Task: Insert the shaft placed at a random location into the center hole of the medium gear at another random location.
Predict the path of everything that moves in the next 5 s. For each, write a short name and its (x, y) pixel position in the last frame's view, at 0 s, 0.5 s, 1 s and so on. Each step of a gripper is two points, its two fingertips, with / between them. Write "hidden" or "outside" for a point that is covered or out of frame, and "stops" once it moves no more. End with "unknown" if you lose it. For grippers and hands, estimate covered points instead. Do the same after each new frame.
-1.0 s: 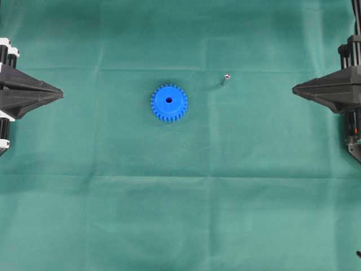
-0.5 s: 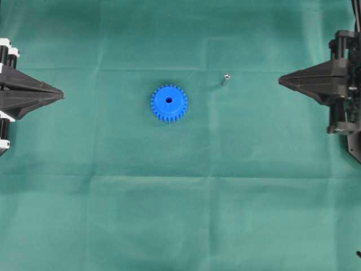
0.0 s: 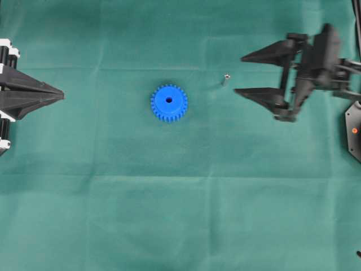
small metal shaft: (226, 80) (226, 80) (226, 80) (226, 78) (227, 73) (227, 72) (213, 87) (196, 87) (175, 91) (169, 93) (169, 96)
robot's right gripper: (233, 91)/(240, 57) (218, 88)/(226, 61) (220, 81)/(223, 69) (220, 79)/(222, 74) (223, 68)/(224, 63) (223, 68)/(224, 63) (208, 86)/(209, 81) (191, 87)/(192, 82) (165, 89)/(166, 83) (161, 92)/(162, 87) (160, 95)/(160, 90)

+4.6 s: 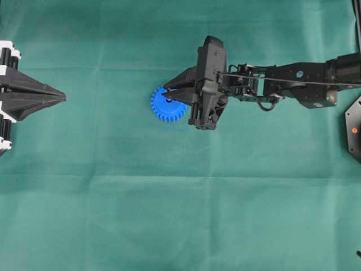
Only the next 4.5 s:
robot's right gripper: (161, 92)/(162, 87) (160, 96)/(161, 91) (162, 100)/(163, 95) (162, 100)/(163, 95) (160, 112)/(164, 83) (160, 106)/(164, 76) (187, 100)/(191, 67) (235, 103)/(238, 69) (252, 104)/(255, 71) (252, 105)/(255, 71)

